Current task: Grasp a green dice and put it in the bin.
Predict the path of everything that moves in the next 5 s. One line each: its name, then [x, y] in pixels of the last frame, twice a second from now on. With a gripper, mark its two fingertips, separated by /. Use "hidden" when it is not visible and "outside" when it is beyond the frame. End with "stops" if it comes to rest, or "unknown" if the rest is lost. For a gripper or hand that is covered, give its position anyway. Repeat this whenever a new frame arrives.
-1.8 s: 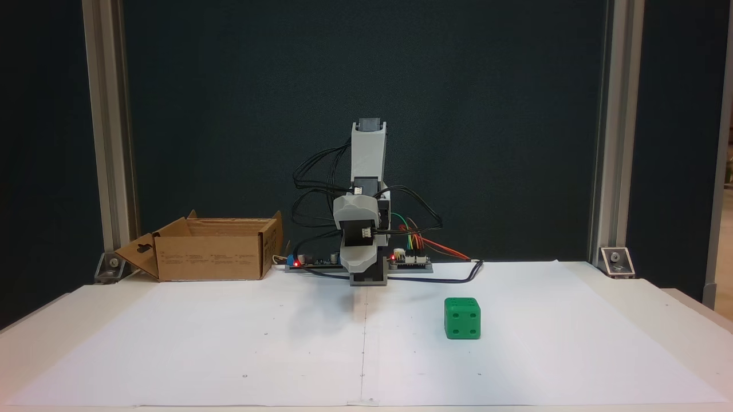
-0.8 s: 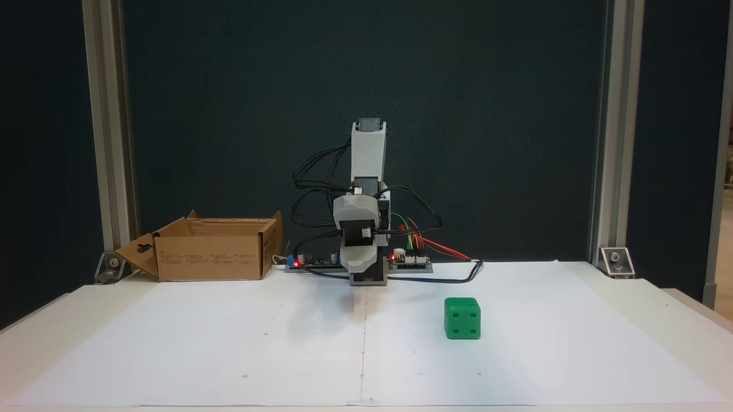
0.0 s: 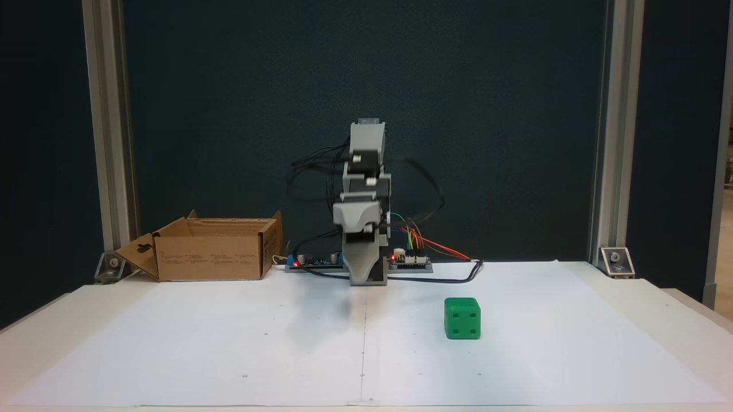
gripper: [353, 240]/[361, 274] [397, 227]/[398, 243] [417, 243]/[416, 233] [440, 262]/[439, 247] [470, 267]/[464, 257] [466, 272]/[461, 260] [471, 286]/[468, 272] [463, 312]/[462, 292] [459, 323]/[459, 301] [458, 337]/[458, 312] [457, 340]/[458, 319]

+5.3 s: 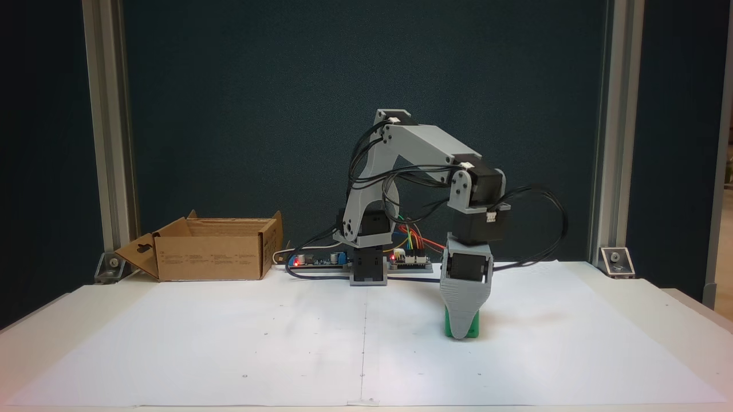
green dice: [462, 317] [459, 294] [444, 199] [362, 188] [234, 184] [220, 205] hidden hidden hidden hidden hidden
gripper: [458, 341]/[459, 326] [453, 331]/[454, 319] [456, 207]/[458, 209] [331, 201]/[348, 204] [198, 191]/[221, 195] [205, 219]/[224, 221] [185, 213]/[221, 218] [173, 147]/[219, 170] [325, 231]/[345, 241] [342, 211]/[356, 244] [357, 198]/[367, 243]

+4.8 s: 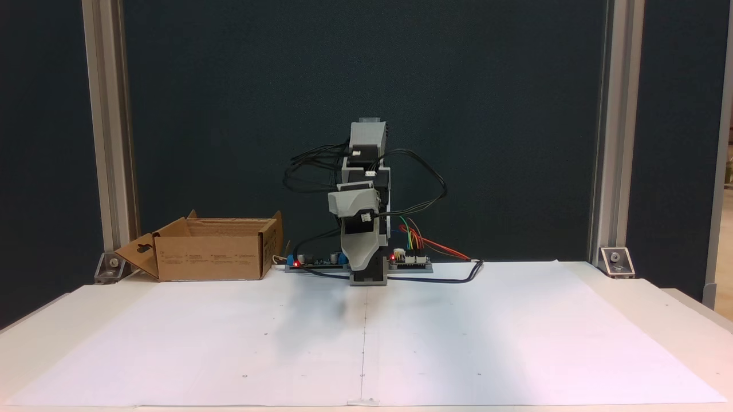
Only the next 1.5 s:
gripper: [347, 218]/[359, 256] [354, 183]/[365, 231] [354, 169]/[364, 217] [354, 181]/[363, 228]

